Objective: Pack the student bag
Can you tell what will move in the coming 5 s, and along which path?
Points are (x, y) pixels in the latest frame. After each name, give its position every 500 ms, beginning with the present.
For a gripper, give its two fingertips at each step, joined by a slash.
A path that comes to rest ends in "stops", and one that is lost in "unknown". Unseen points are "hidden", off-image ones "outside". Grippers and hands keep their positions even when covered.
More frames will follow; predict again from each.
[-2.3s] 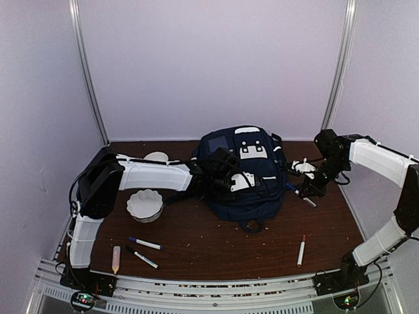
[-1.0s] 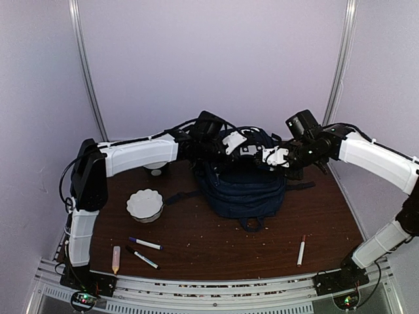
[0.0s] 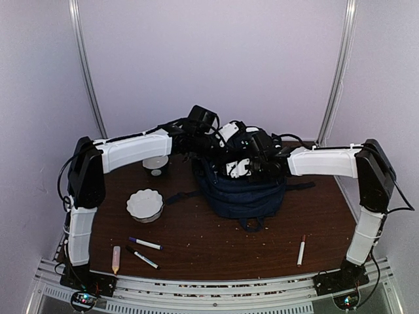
red-capped marker: (301, 251) (301, 251) (301, 251) (301, 251) (301, 251) (301, 250) (292, 245) (292, 243) (281, 227) hidden hidden
right gripper: (247, 178)/(248, 174) (249, 175)/(249, 171) (273, 200)/(277, 195) (304, 241)/(313, 237) (306, 253)/(315, 250) (301, 257)/(308, 254) (290, 249)/(293, 244) (290, 247)/(293, 242) (281, 230)/(283, 226) (269, 189)/(270, 185) (251, 181)/(252, 177)

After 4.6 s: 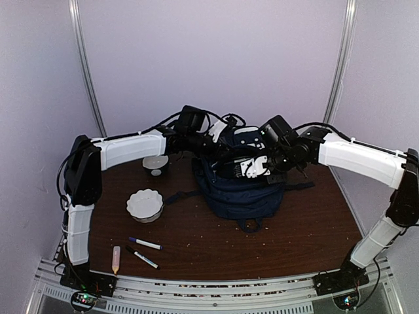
purple-capped marker: (145, 243) (145, 243) (145, 243) (145, 243) (145, 243) (145, 243) (145, 243) (145, 243) (146, 243) (151, 236) (151, 235)
black-capped marker: (143, 258) (143, 258) (143, 258) (143, 258) (143, 258) (143, 258) (143, 258) (143, 258) (144, 257) (156, 242) (156, 241)
pink highlighter: (116, 260) (116, 260) (116, 260) (116, 260) (116, 260) (116, 260) (116, 260) (117, 259) (125, 256) (139, 243) (139, 242)
white scalloped bowl: (145, 205) (145, 205) (145, 205) (145, 205) (145, 205) (145, 205) (145, 205) (145, 205) (145, 205) (151, 200) (152, 200)
left gripper: (227, 155)/(229, 152) (225, 154)/(227, 152) (224, 154)/(226, 151) (223, 153)/(225, 150) (223, 155)/(225, 152) (186, 183)/(189, 180) (136, 219)/(142, 216) (97, 253)/(110, 249) (118, 263)/(123, 257) (139, 251)/(143, 245) (143, 231)/(147, 227)
right gripper: (267, 183)/(268, 179) (249, 181)/(250, 177) (247, 177)/(248, 173) (241, 191)/(243, 185) (200, 230)/(202, 225) (193, 229)/(196, 223) (197, 220)/(200, 215) (196, 222)/(198, 216) (197, 221)/(199, 216) stops

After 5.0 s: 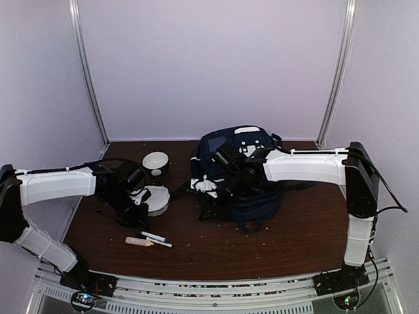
purple-capped marker: (151, 235) (151, 235) (161, 231) (166, 230) (166, 230) (166, 230) (168, 230) (172, 231) (176, 233) (195, 236) (213, 239)
left gripper: (143, 230)/(147, 226) (130, 235)/(135, 232) (151, 234)/(155, 229) (152, 236)/(157, 231) (129, 227)/(134, 223) (131, 220)/(136, 216) (133, 219)/(138, 214) (134, 218)/(138, 213) (134, 217)/(139, 213) (138, 207)/(142, 202) (142, 193)/(147, 188)
right gripper: (199, 220)/(202, 215) (199, 220)/(202, 215) (199, 220)/(202, 215) (198, 220)/(200, 215) (194, 219)/(197, 213) (176, 231)/(178, 224) (172, 233)/(174, 226) (177, 234)/(178, 228) (181, 235)/(181, 231) (200, 238)/(200, 234) (216, 241)/(216, 237)

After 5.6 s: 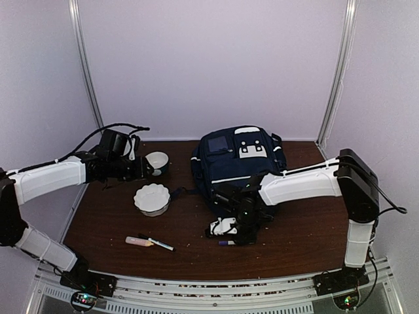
purple-capped marker: (236, 243) (262, 228) (288, 214) (289, 217) (279, 191) hidden hidden hidden hidden hidden hidden
left gripper: (148, 176)/(153, 171) (192, 182)/(196, 178) (236, 189)/(240, 185) (236, 192)/(238, 189) (236, 182)/(238, 179) (233, 166)/(235, 163) (231, 160)/(233, 157) (230, 156)/(232, 154) (228, 163)/(231, 160) (198, 184)/(203, 179) (142, 205)/(148, 200)
right gripper: (236, 245)/(236, 241) (263, 230)/(264, 226) (289, 216)/(291, 212) (290, 219)/(292, 215) (281, 194)/(282, 190) (266, 188)/(267, 184) (257, 184)/(257, 180) (254, 182)/(255, 178) (250, 203)/(251, 197) (218, 232)/(221, 226) (179, 239)/(182, 233)

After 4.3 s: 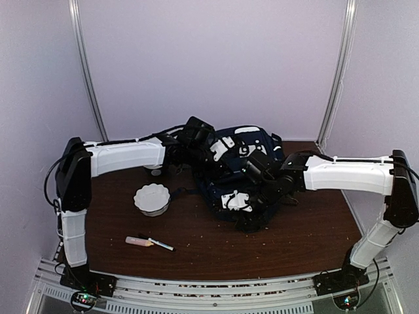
black-capped marker: (157, 243) (157, 243) (157, 243) (157, 243) (157, 243) (159, 242) (161, 239) (164, 236) (165, 232) stops
pink highlighter: (139, 242) (139, 242) (139, 242) (139, 242) (140, 242) (143, 241) (146, 241) (153, 241) (160, 245) stops
left gripper: (225, 175)/(229, 170) (159, 197)/(165, 191) (131, 218)/(136, 214) (128, 233)/(133, 229) (130, 239)/(135, 235) (134, 240)/(138, 236) (137, 239)/(142, 235) (144, 236)/(149, 232) (164, 235)/(169, 231) (161, 224)/(166, 220) (140, 226)/(145, 222)
right gripper: (236, 230)/(239, 224) (191, 235)/(194, 229) (170, 246)/(172, 240) (166, 249)/(168, 243) (166, 246)/(168, 240) (166, 250)/(168, 243) (168, 245)/(170, 239) (191, 241)/(192, 235) (229, 240)/(230, 234) (219, 234)/(220, 227) (178, 234)/(179, 227)

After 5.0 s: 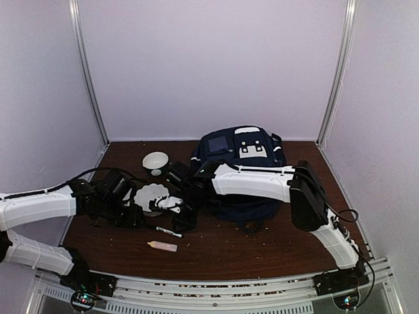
black-capped marker: (166, 231) (168, 231) (202, 242) (241, 245) (242, 244) (242, 243) (274, 218) (295, 207) (298, 205) (292, 200) (284, 193)
left gripper: (138, 226)/(143, 222) (136, 227)/(141, 222) (138, 221)/(143, 216) (145, 214)/(150, 209) (146, 212)/(151, 206) (151, 206)/(156, 200) (199, 180)/(204, 175) (226, 186)/(230, 182) (235, 192)/(238, 188) (236, 185)/(239, 182) (235, 175)/(238, 172)
right gripper: (175, 234)/(176, 227) (176, 235)/(178, 231) (215, 244)/(215, 240) (254, 247)/(254, 243) (243, 247)/(244, 242) (242, 246)/(243, 241) (274, 221)/(276, 217) (295, 210)/(298, 206) (298, 207)/(300, 204) (292, 202)/(295, 199) (286, 195)/(288, 191)

